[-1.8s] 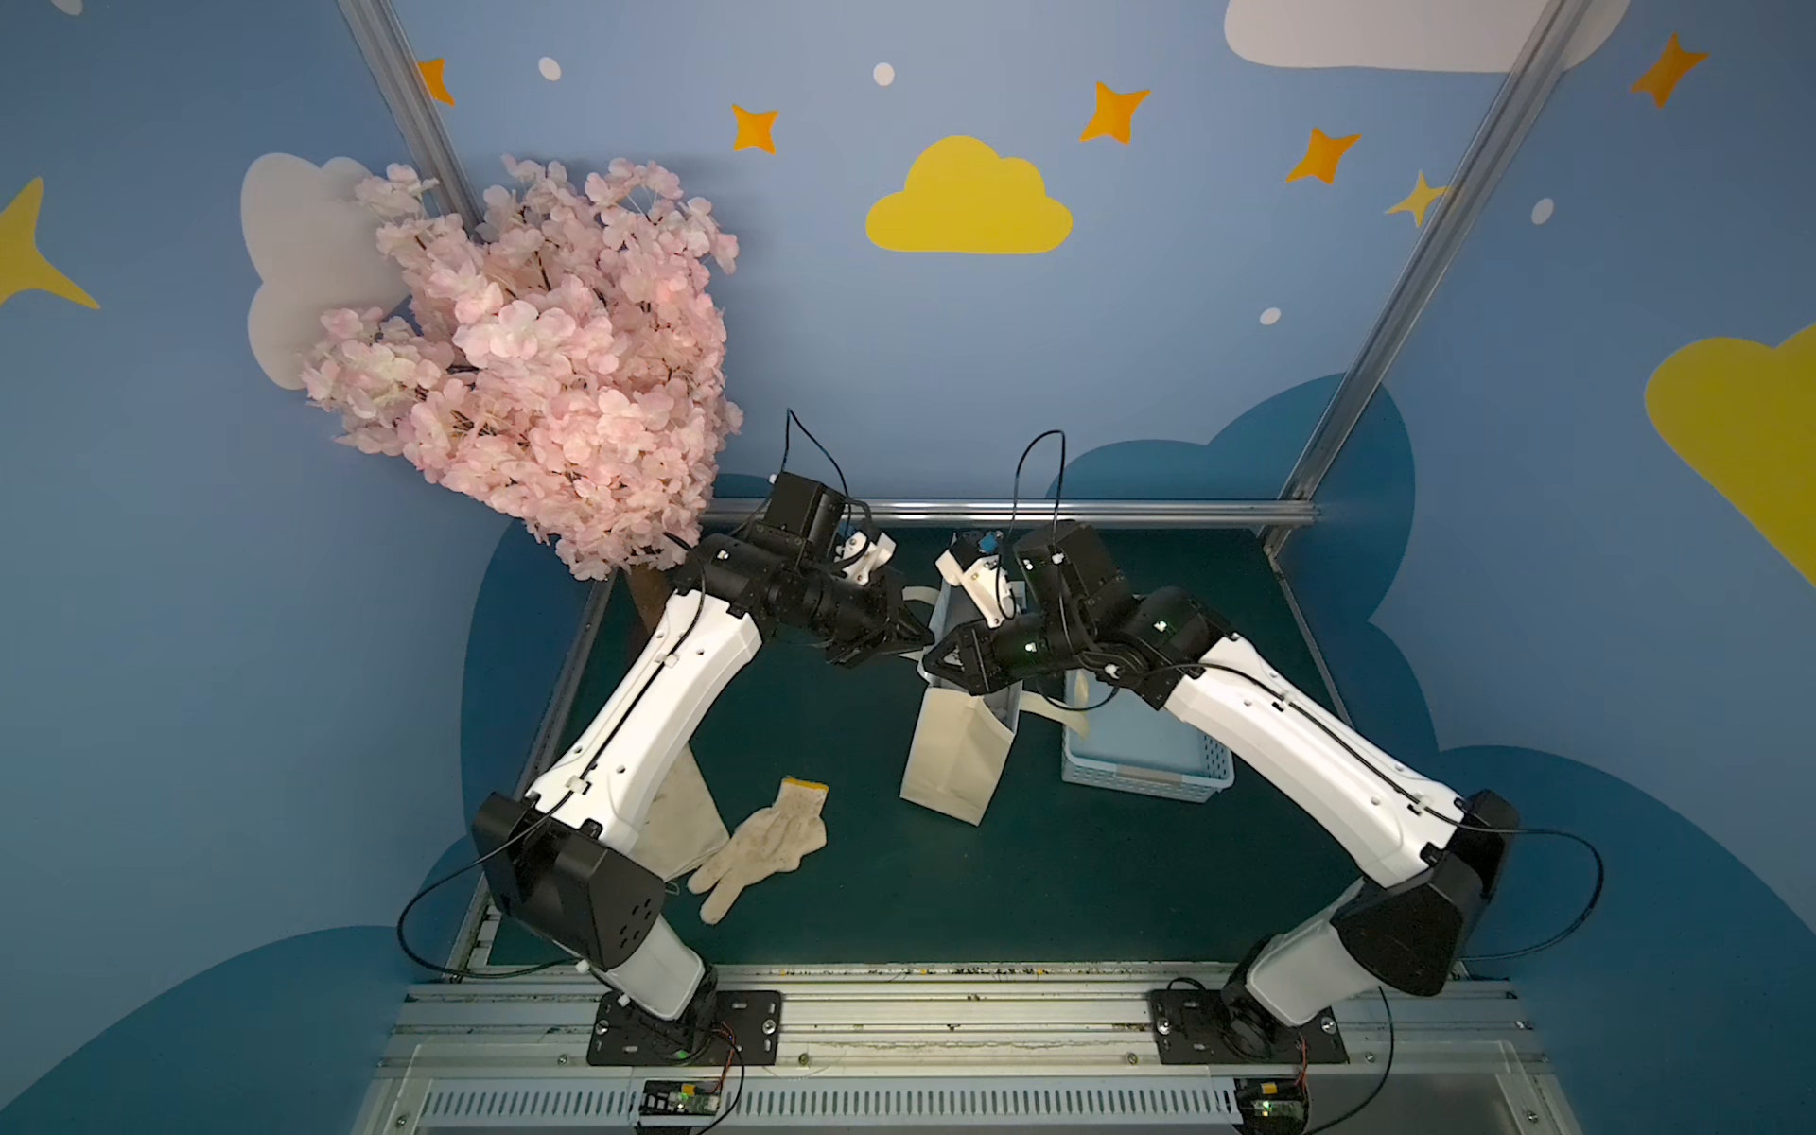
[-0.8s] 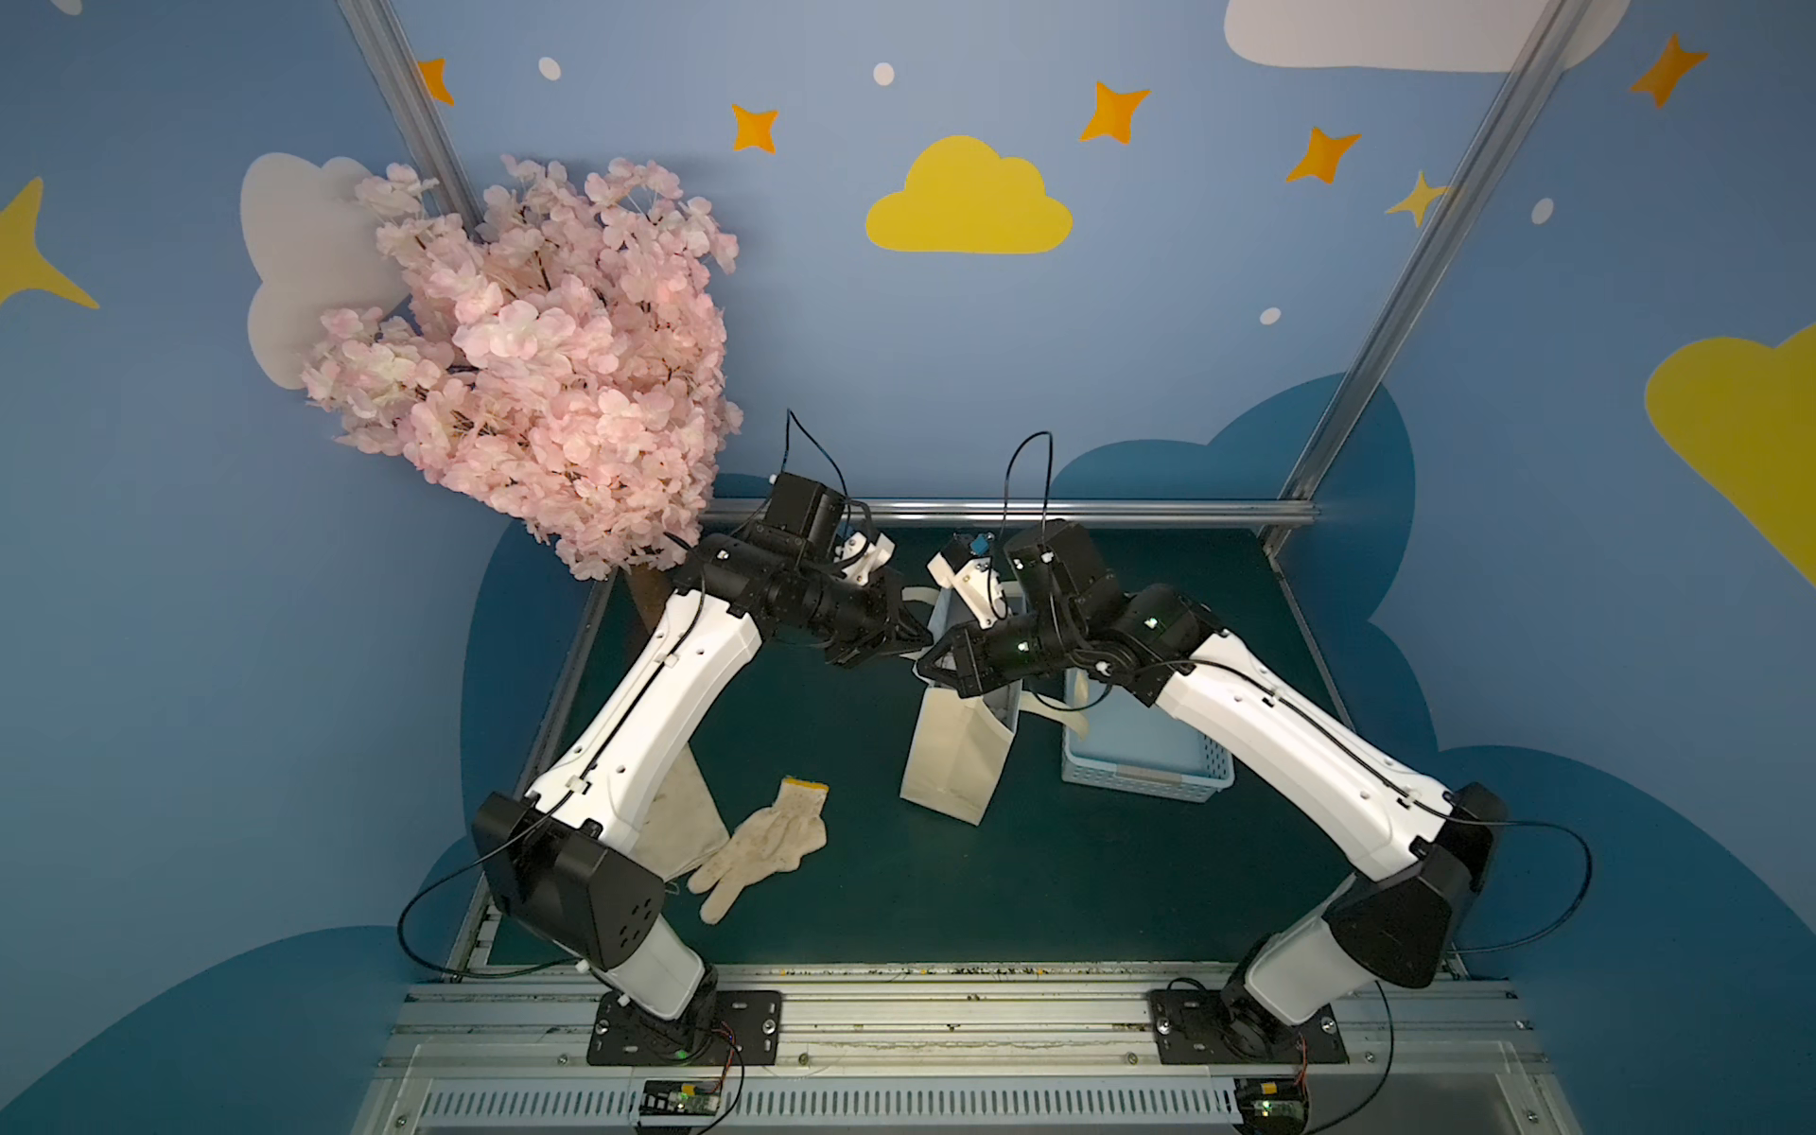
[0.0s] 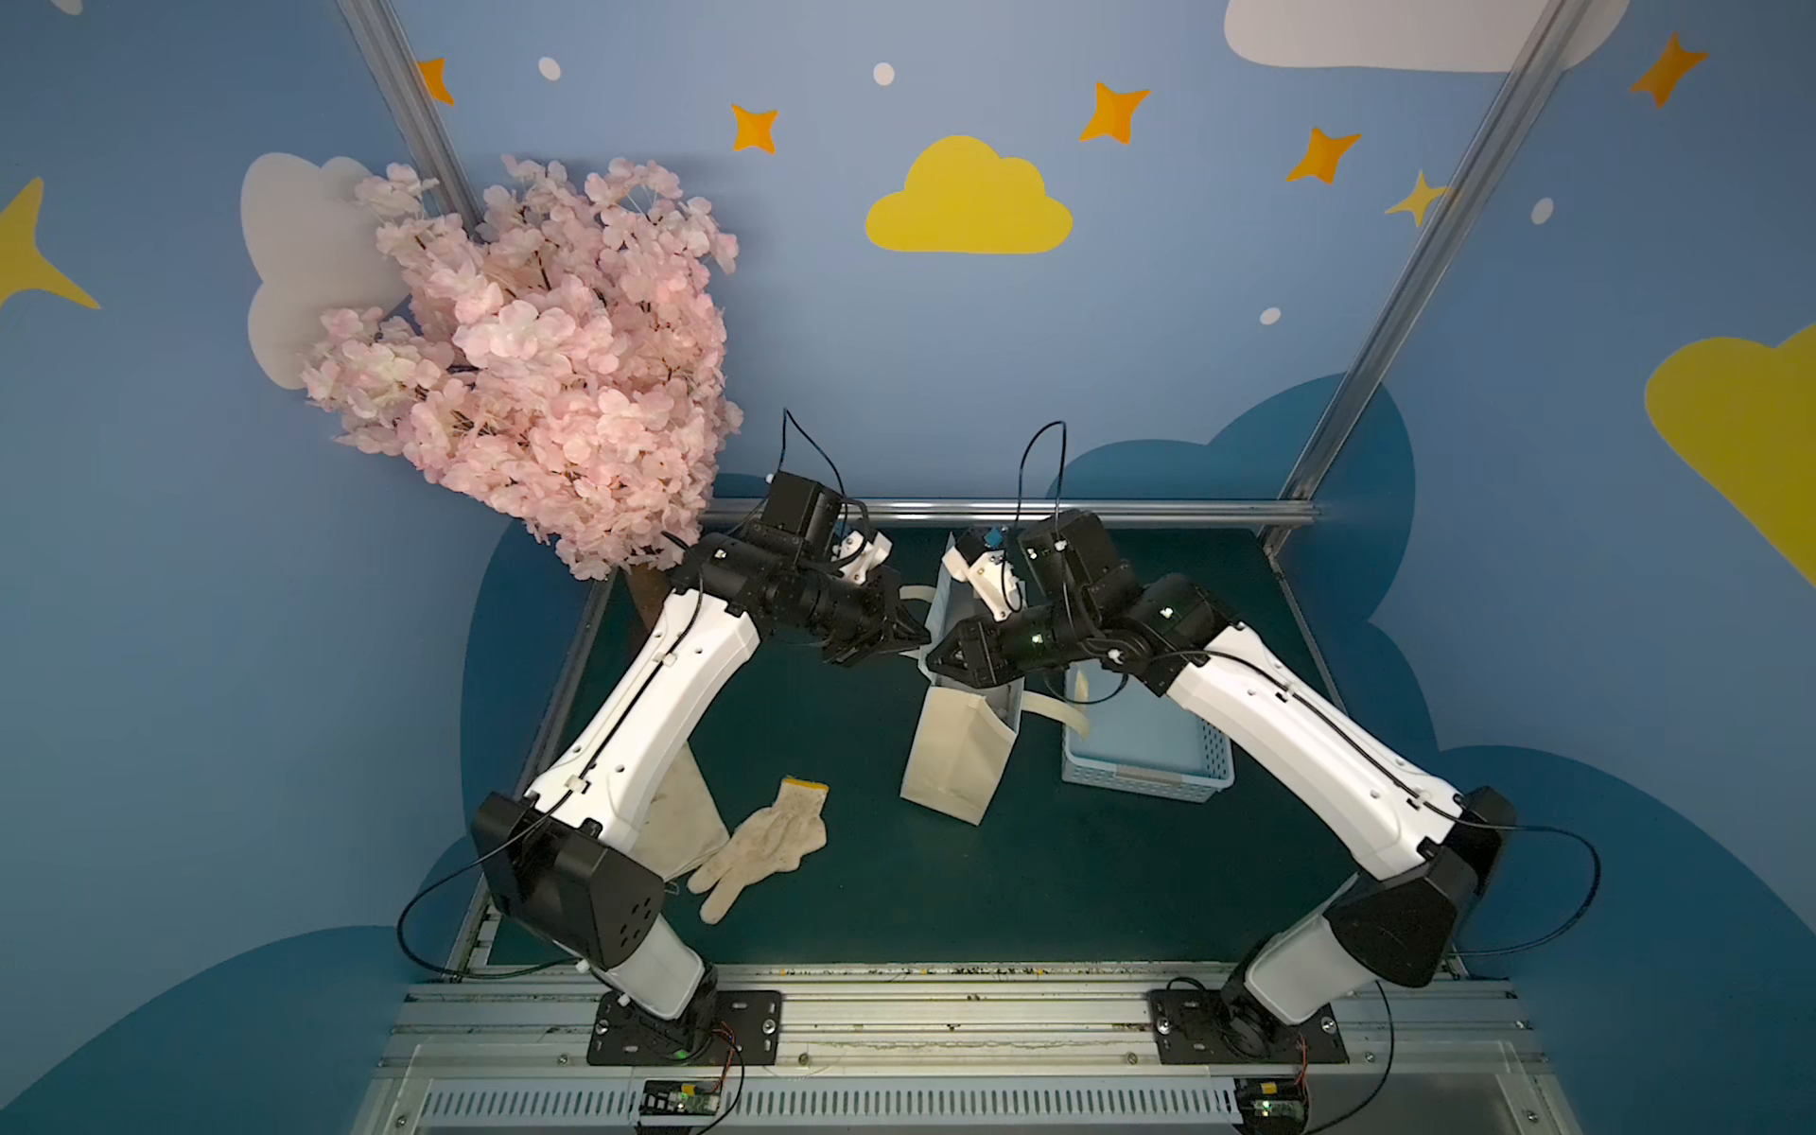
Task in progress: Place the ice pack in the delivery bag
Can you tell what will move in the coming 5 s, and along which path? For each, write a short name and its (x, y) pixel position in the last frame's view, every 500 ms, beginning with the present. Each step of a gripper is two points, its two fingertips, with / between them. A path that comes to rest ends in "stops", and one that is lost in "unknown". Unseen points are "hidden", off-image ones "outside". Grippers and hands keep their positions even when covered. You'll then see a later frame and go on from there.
robot's left gripper: (926, 636)/(926, 636) (925, 635)/(926, 635) (926, 636)/(926, 635) (926, 636)/(926, 635) (911, 645)/(935, 631) (883, 654)/(918, 635) (880, 655)/(914, 637) (906, 654)/(924, 645) (918, 641)/(919, 641) stops

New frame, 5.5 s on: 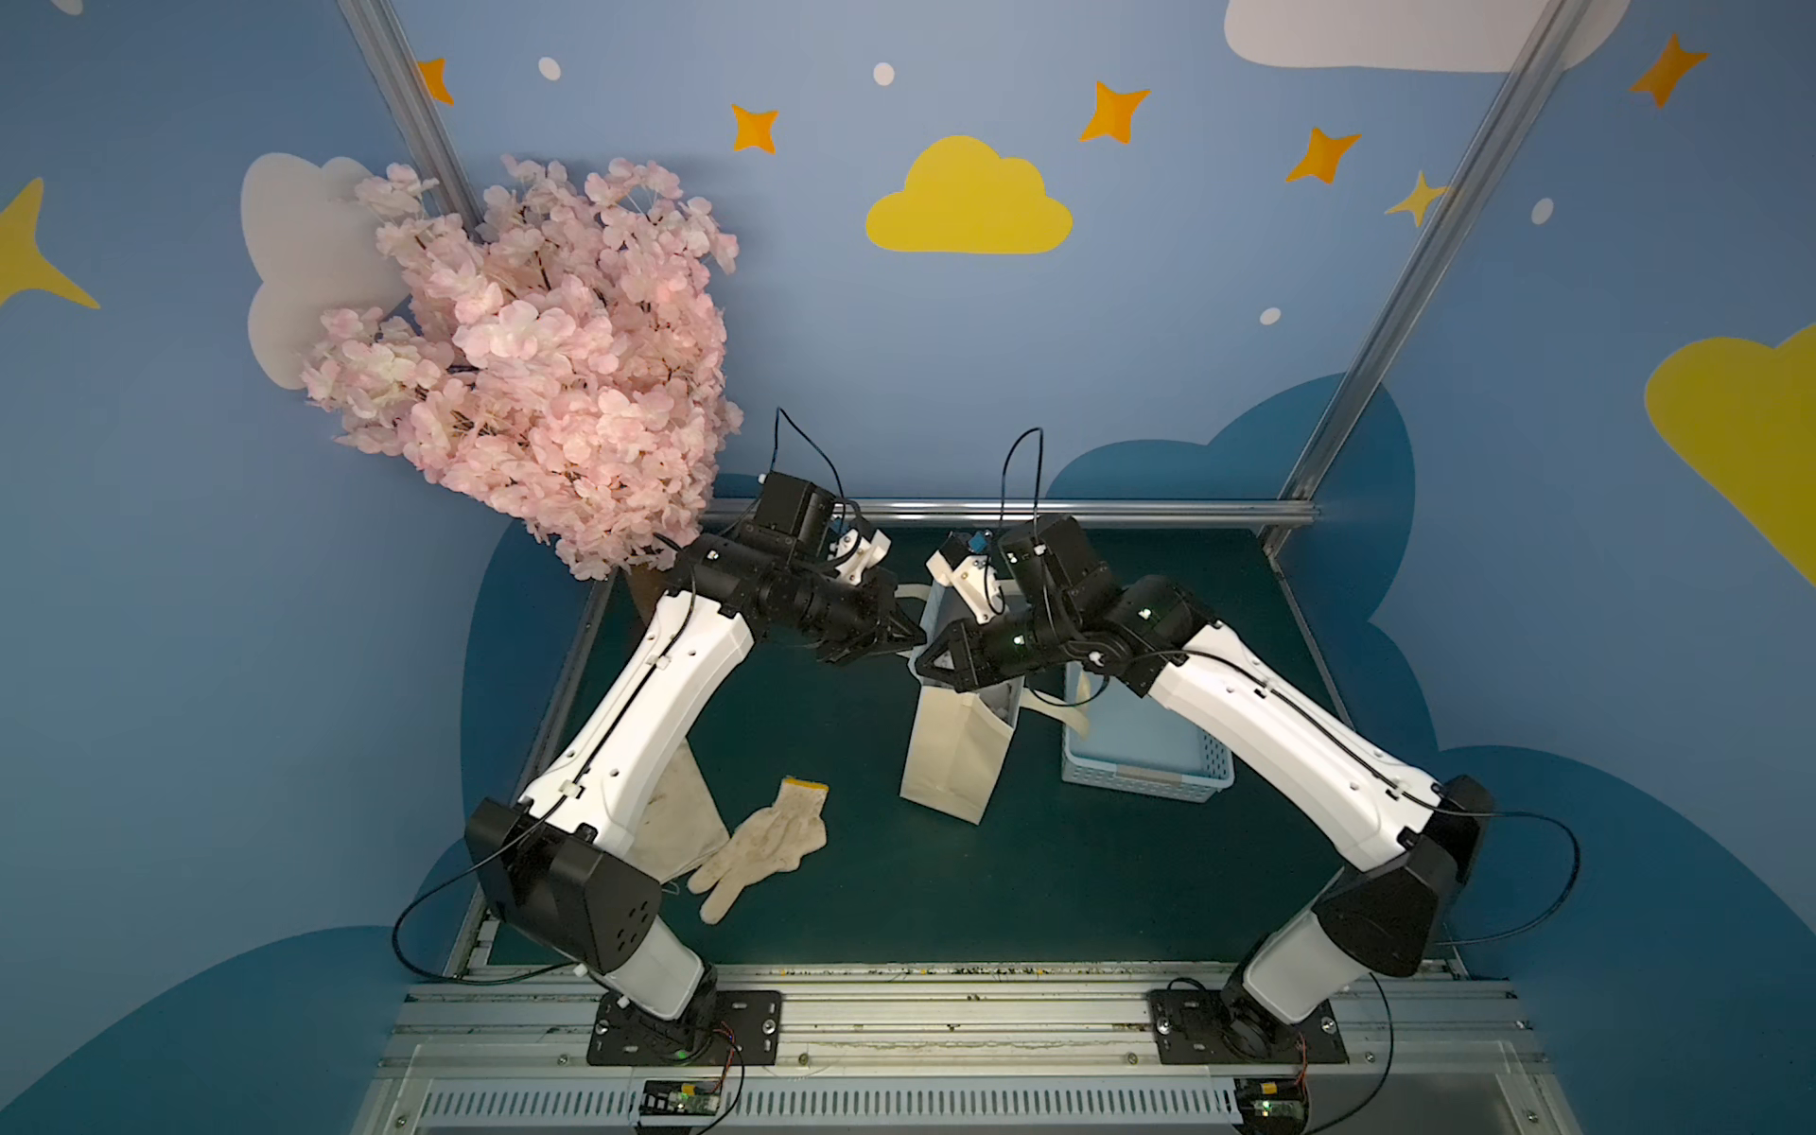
white adhesive backing strip: (931, 610) (946, 602) (973, 580) (1030, 518) (1115, 437) (1229, 622) (1231, 738) (1183, 750) stops
robot's left gripper: (923, 637)/(923, 637) (901, 635)/(935, 616) (852, 635)/(893, 625) (850, 688)/(888, 700) (852, 702)/(888, 729) (874, 701)/(904, 736) (877, 719)/(904, 759) (889, 746)/(916, 789) (921, 730)/(937, 750) (915, 713)/(915, 713) (867, 690)/(867, 690)
robot's right gripper: (918, 666)/(920, 666) (942, 651)/(943, 651) (995, 551)/(997, 550) (1074, 439)/(1076, 438) (1207, 422)/(1208, 422) (1315, 698)/(1316, 698) (1322, 737)/(1361, 758) (1186, 644)/(1234, 642) (1059, 643)/(1073, 601) (1009, 622)/(1008, 586) (1016, 650)/(1016, 649)

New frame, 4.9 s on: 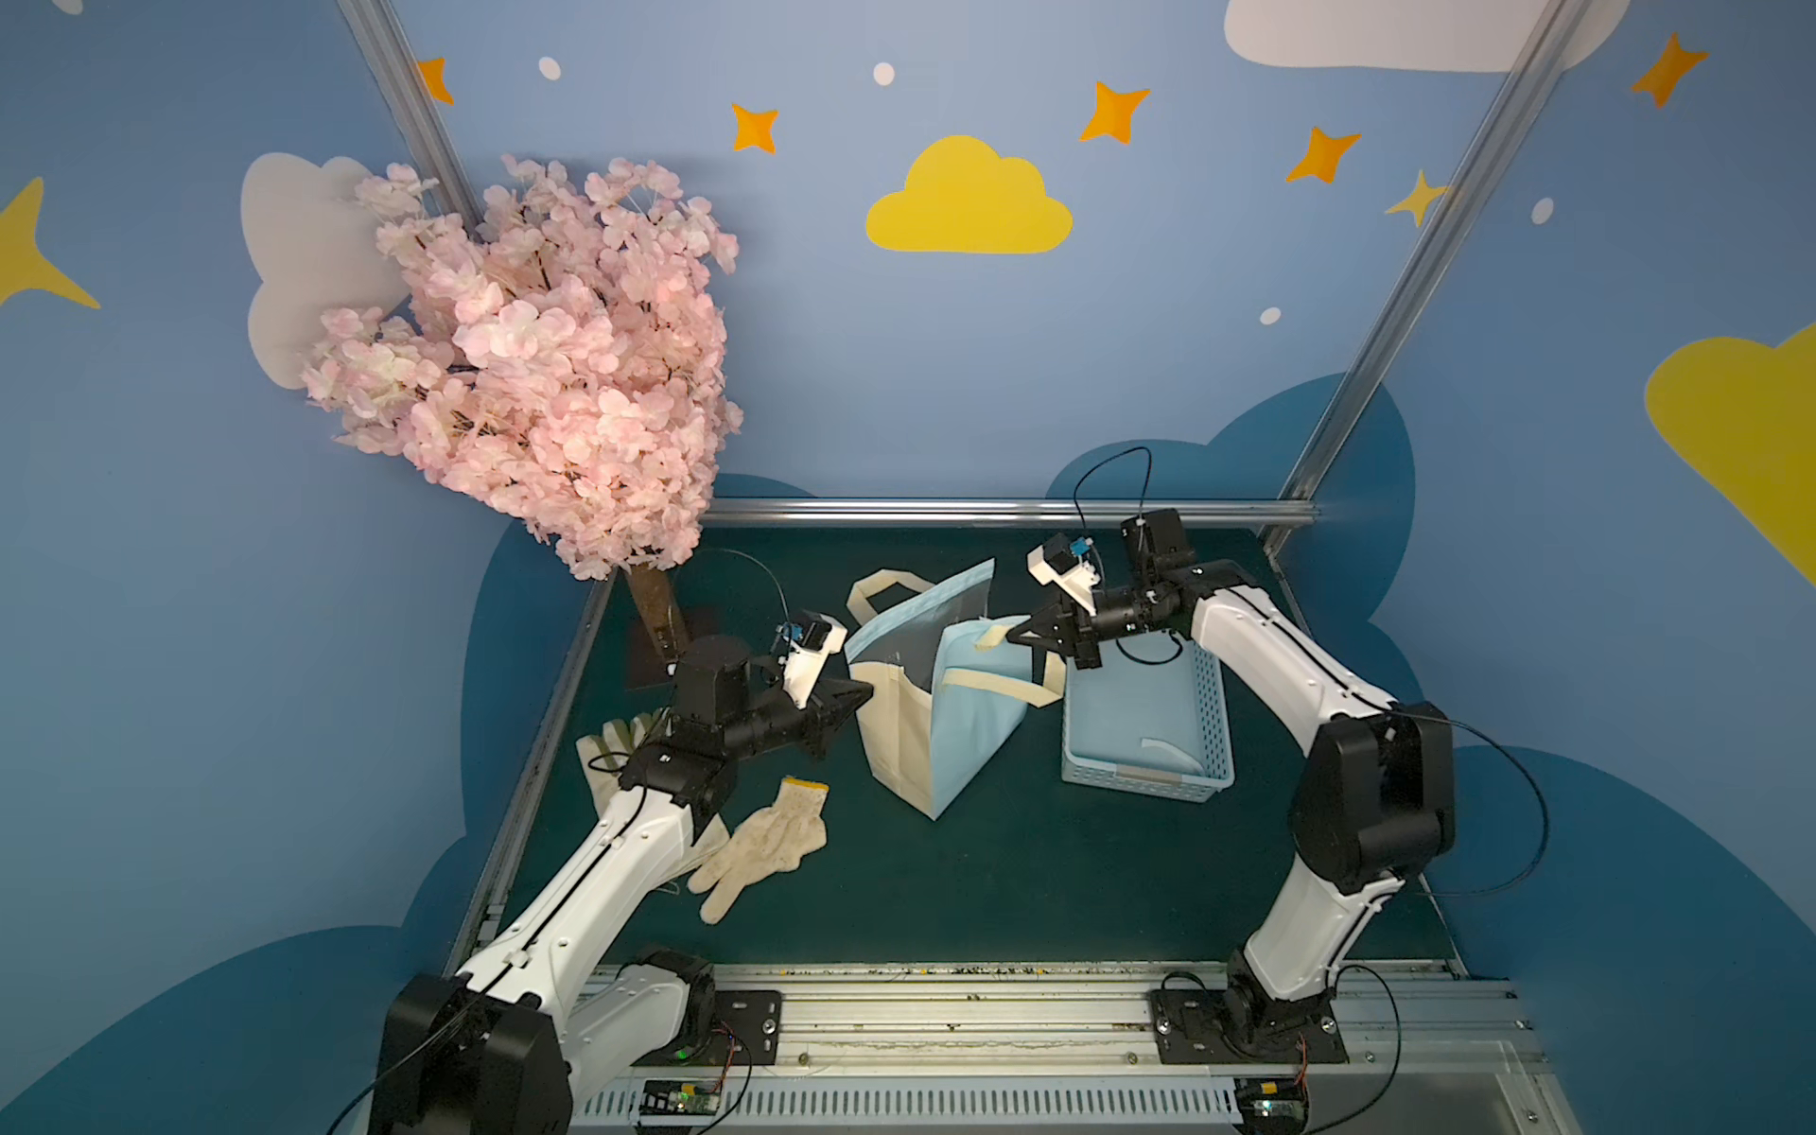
light blue delivery bag: (942, 692) (968, 701) stops
robot's left gripper: (870, 689)/(871, 689) (881, 686)/(881, 686) (869, 688)/(883, 718) (886, 719)/(902, 763) (888, 664)/(912, 708) (898, 632)/(912, 679) (913, 653)/(913, 656) stops
robot's right gripper: (1006, 638)/(1006, 636) (1035, 663)/(1040, 635) (1044, 678)/(1053, 625) (1026, 675)/(1027, 652) (1028, 673)/(1030, 653) (1024, 676)/(1026, 656) (1027, 683)/(1035, 642) (1019, 597)/(1034, 561) (949, 608)/(965, 581) (943, 644)/(959, 614) (945, 657)/(961, 625)

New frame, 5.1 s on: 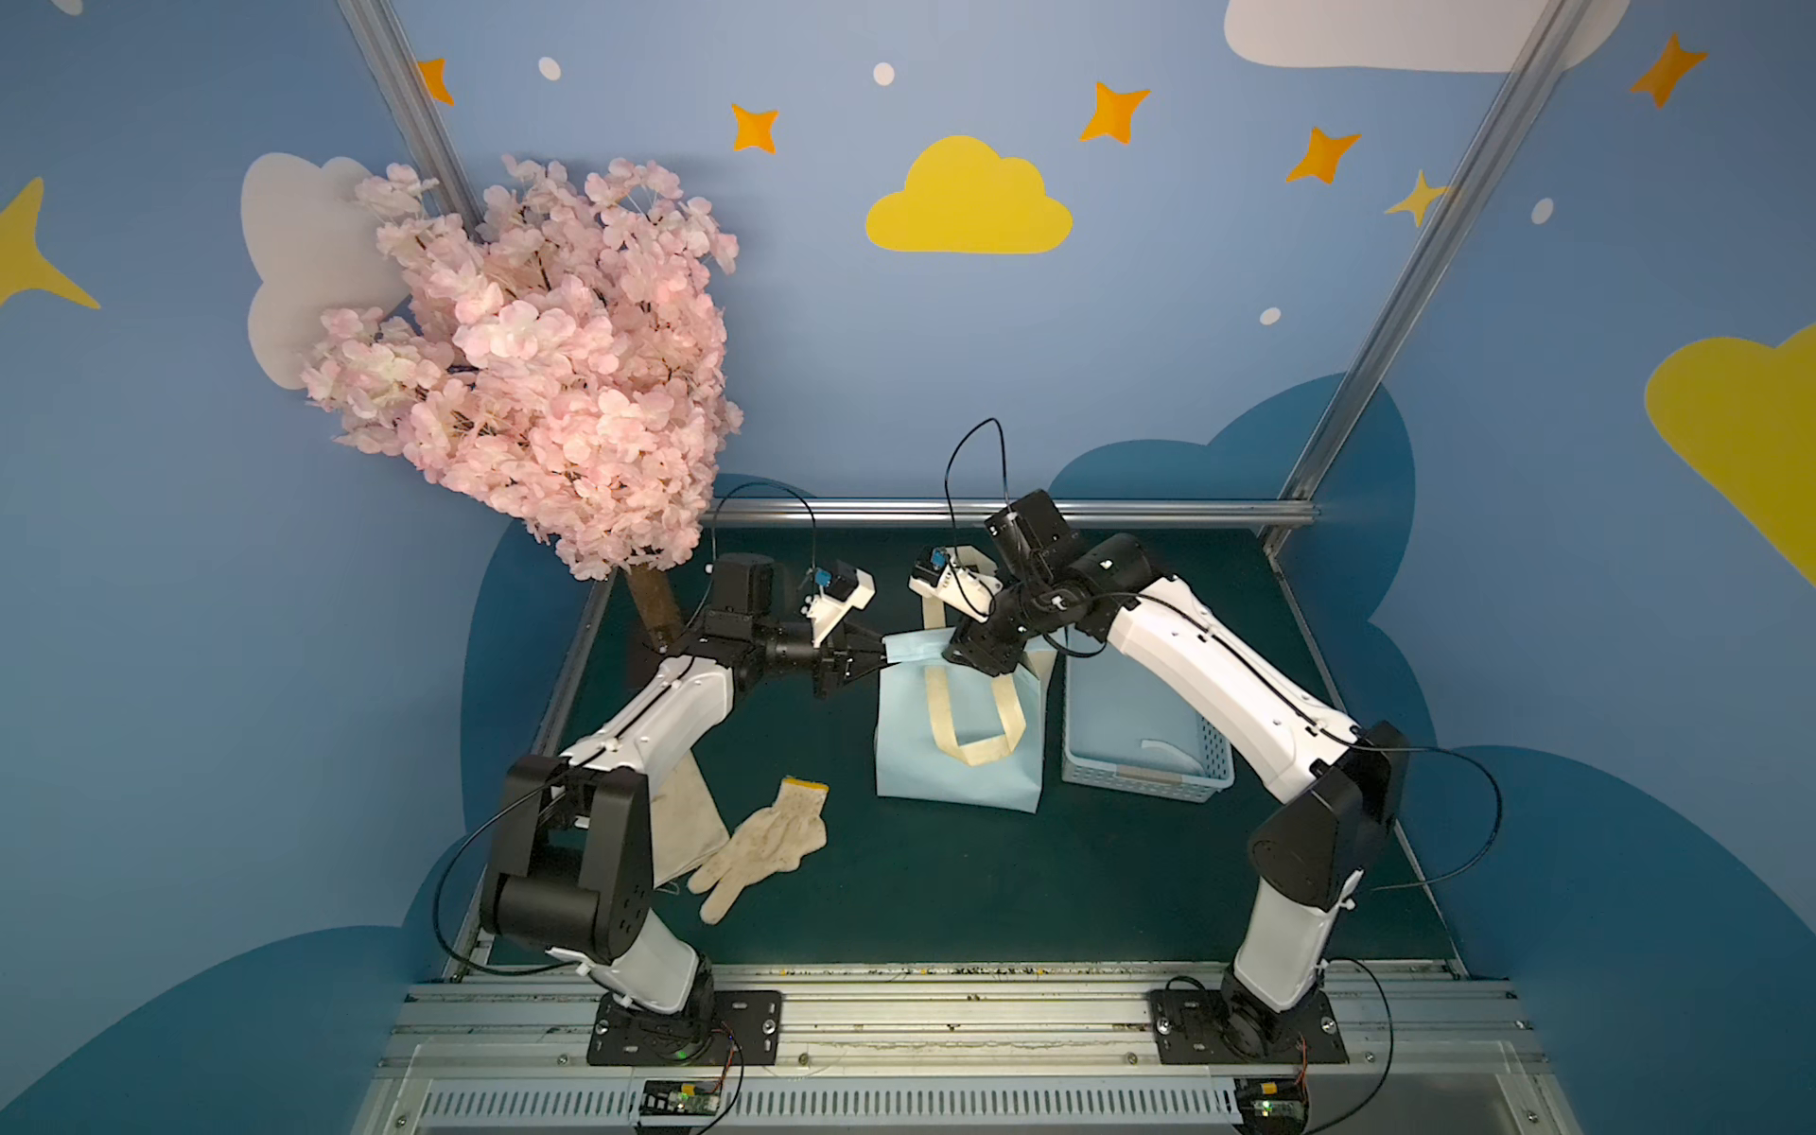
robot's left gripper: (899, 646)/(901, 654) (860, 620)/(873, 653) (921, 606)/(931, 632) (930, 632)/(930, 632) (928, 634)/(928, 634) (926, 641)/(926, 641) (919, 643)/(919, 643) (909, 652)/(909, 653) (909, 651)/(909, 651) (909, 651)/(909, 651) (900, 638)/(905, 659)
robot's right gripper: (948, 657)/(965, 624) (954, 655)/(971, 621) (955, 654)/(972, 620) (956, 661)/(986, 603) (1052, 707)/(1096, 650) (1031, 702)/(1071, 656) (1028, 681)/(1036, 663) (1038, 692)/(1053, 656) (1034, 640)/(1049, 600) (1012, 656)/(1023, 637) (1013, 654)/(1013, 653)

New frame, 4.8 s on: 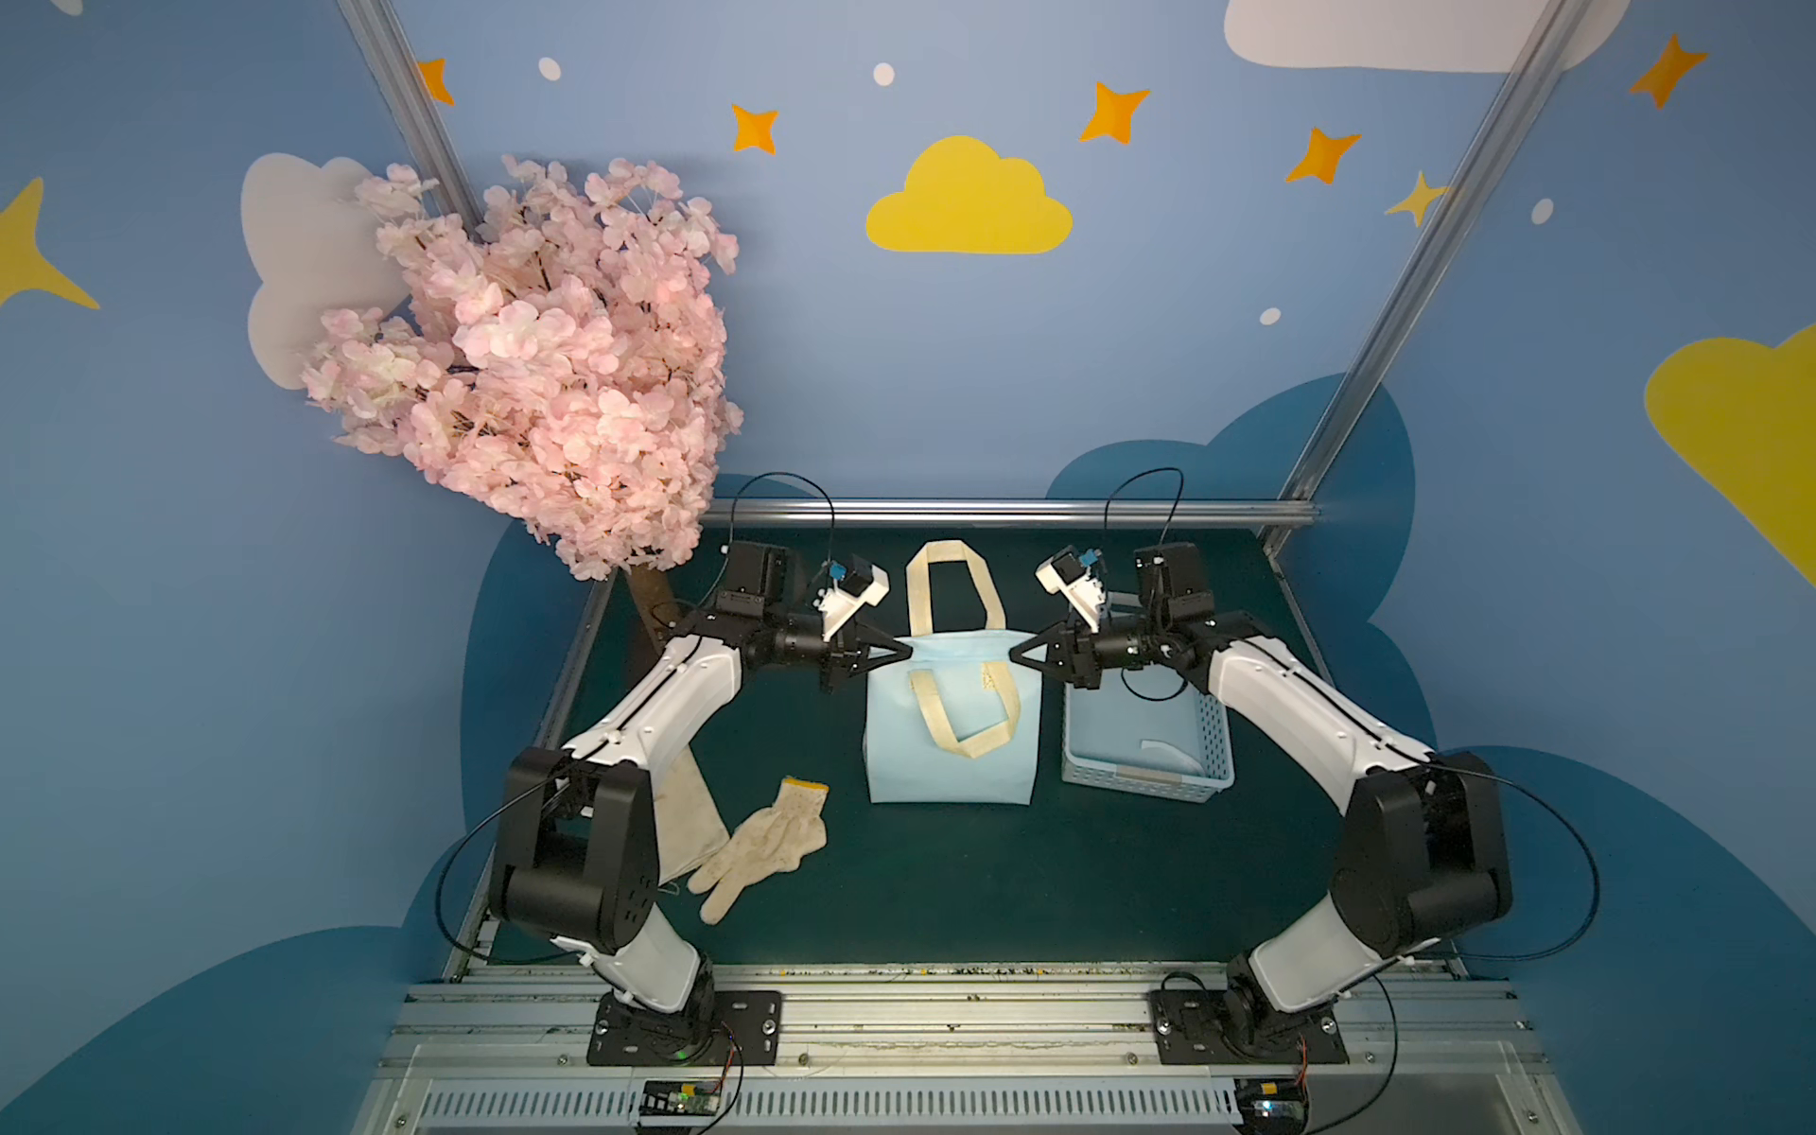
light blue delivery bag: (953, 715) (953, 712) (950, 712) (953, 715) (953, 718) (959, 718) (962, 720) (962, 718) (970, 710) (978, 593) (984, 582)
robot's left gripper: (908, 651)/(908, 651) (910, 616)/(920, 654) (957, 611)/(965, 648) (966, 647)/(966, 648) (966, 655)/(966, 656) (917, 647)/(925, 674) (912, 667)/(912, 667) (914, 661)/(914, 661) (902, 627)/(913, 659) (849, 609)/(887, 674) (833, 648)/(879, 698)
robot's right gripper: (1012, 655)/(1014, 651) (1011, 653)/(1011, 652) (1007, 655)/(1007, 653) (1010, 656)/(1010, 655) (999, 667)/(1004, 644) (1003, 662)/(1003, 661) (1006, 664)/(1016, 628) (983, 676)/(991, 636) (995, 654)/(996, 652) (1016, 542)/(1017, 540) (999, 537)/(1034, 510)

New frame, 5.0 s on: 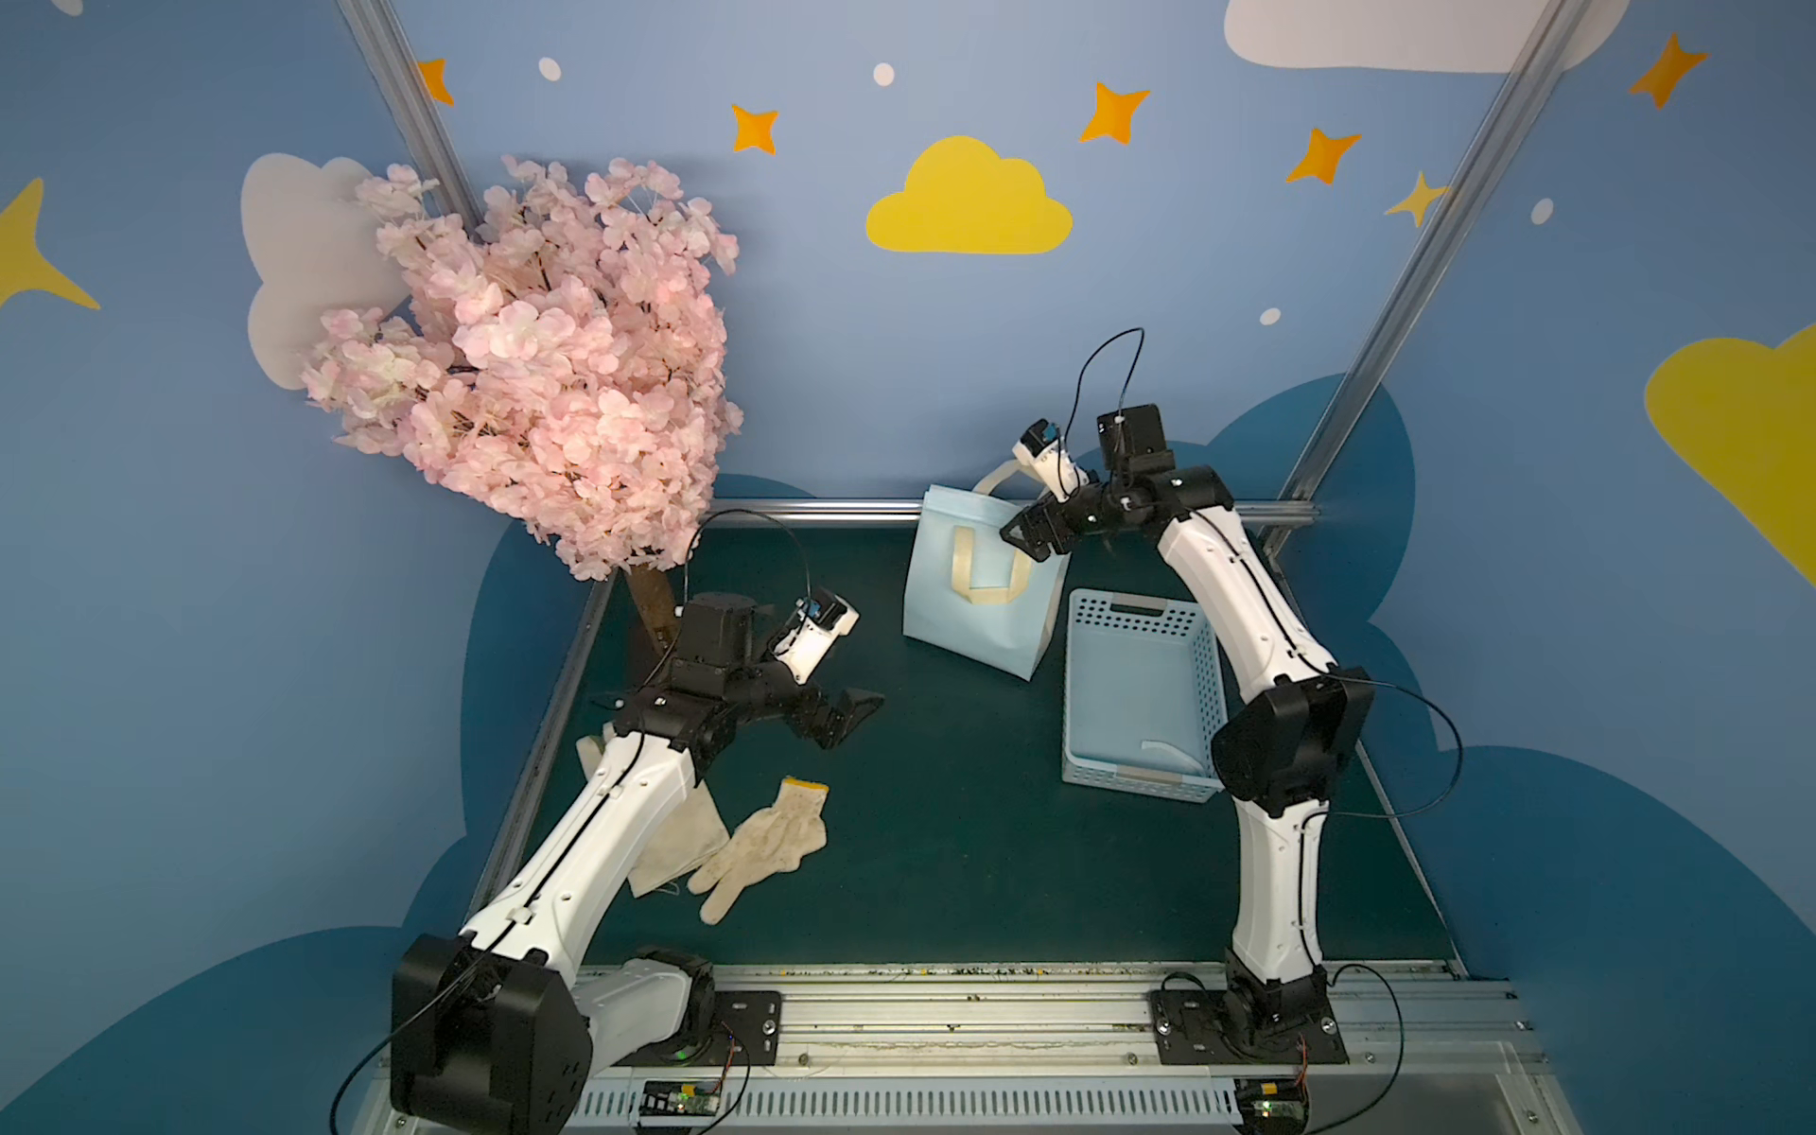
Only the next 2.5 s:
robot's left gripper: (832, 649)/(879, 697) (773, 655)/(838, 673) (729, 664)/(799, 667) (702, 687)/(772, 685) (700, 713)/(769, 712) (712, 702)/(777, 706)
robot's right gripper: (1001, 533)/(1040, 503) (1171, 534)/(1250, 509) (1183, 725)/(1256, 723) (1158, 711)/(1223, 710) (1148, 681)/(1212, 679) (1148, 682)/(1212, 679)

